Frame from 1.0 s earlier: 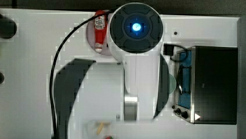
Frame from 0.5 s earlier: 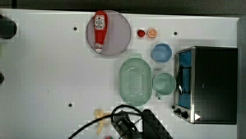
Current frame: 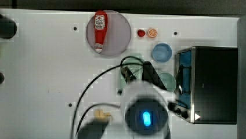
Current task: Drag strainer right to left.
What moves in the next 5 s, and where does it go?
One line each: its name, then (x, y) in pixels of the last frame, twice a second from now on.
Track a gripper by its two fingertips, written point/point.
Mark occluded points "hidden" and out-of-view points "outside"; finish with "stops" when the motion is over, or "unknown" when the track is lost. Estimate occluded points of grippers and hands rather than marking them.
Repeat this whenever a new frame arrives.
green oval strainer: (135, 82) (135, 82) (135, 82) (129, 83) (121, 86) (112, 88) (95, 90) (80, 89) (70, 87) (61, 85) (53, 85)
gripper: (141, 96)/(129, 75) (132, 101)/(129, 84) (130, 90)/(128, 75) (122, 96)/(121, 81) (117, 92)/(117, 77) (100, 96)/(100, 80) (82, 98)/(82, 82) (69, 94)/(70, 78) (64, 93)/(65, 78) (53, 93)/(54, 77) (42, 92)/(41, 76)

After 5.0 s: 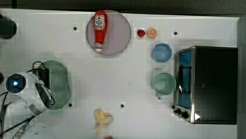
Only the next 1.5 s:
gripper: (42, 92)/(42, 76) (48, 95)/(48, 79) (60, 81)/(55, 62) (136, 77)/(124, 52)

